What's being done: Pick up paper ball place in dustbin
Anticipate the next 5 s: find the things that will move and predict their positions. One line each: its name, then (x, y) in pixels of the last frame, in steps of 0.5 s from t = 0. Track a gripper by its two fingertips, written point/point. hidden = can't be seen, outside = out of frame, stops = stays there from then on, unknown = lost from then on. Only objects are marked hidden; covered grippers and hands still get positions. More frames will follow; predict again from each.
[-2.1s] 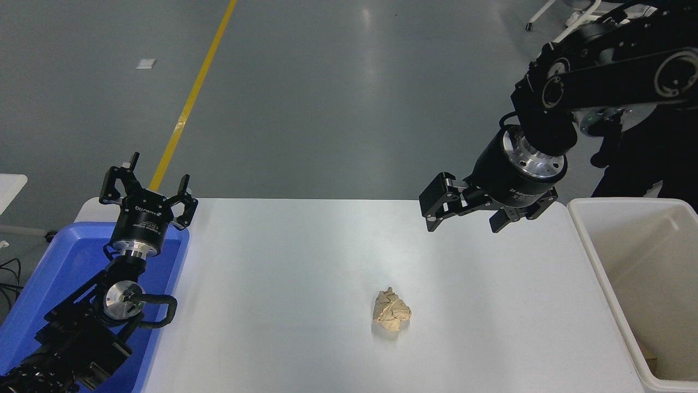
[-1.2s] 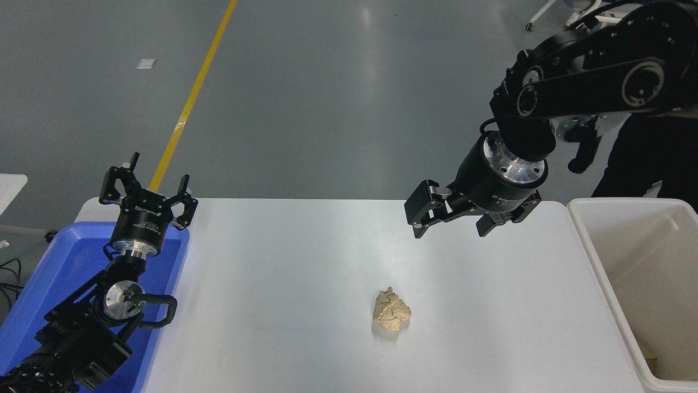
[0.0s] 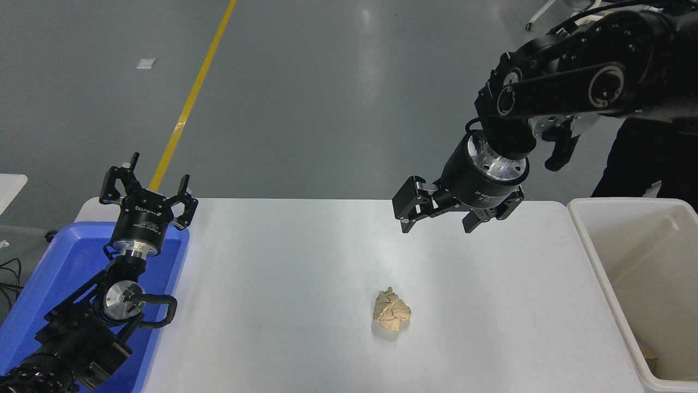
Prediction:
crumpled brown paper ball: (392, 310) (392, 310) (392, 310) (392, 310) (392, 310) (392, 310) (392, 311) (396, 309) (416, 261) (447, 181) (486, 144)
robot's right gripper: (407, 224)/(464, 224) (403, 218)/(459, 219) (375, 263)/(429, 265) (364, 253)/(408, 264) (370, 271)/(409, 288) (378, 286)/(415, 306) (375, 299)/(407, 319) (398, 310)/(398, 310) (418, 269)/(418, 269) (449, 177)/(449, 177) (479, 140)/(479, 140)

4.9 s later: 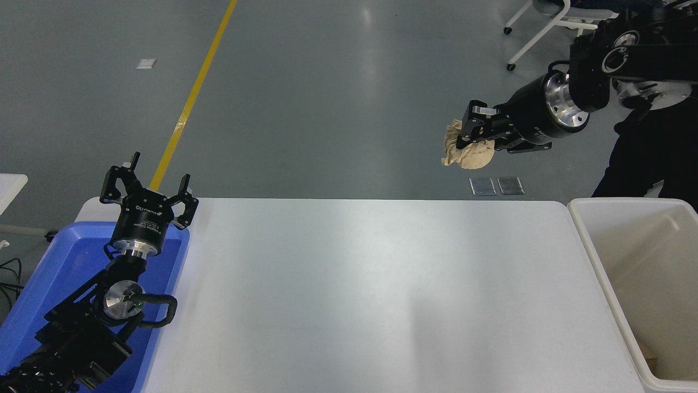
crumpled brown paper ball: (468, 146) (562, 133) (666, 195) (690, 251) (694, 291) hidden hidden hidden hidden hidden hidden
robot's right gripper: (466, 145)/(466, 145) (571, 133)/(571, 133) (675, 185)/(675, 185) outside (691, 269)/outside (692, 271)/outside (675, 226)/outside (608, 140)/(643, 171) (527, 120)/(570, 143) (498, 179)/(550, 195) (491, 219)/(548, 226)

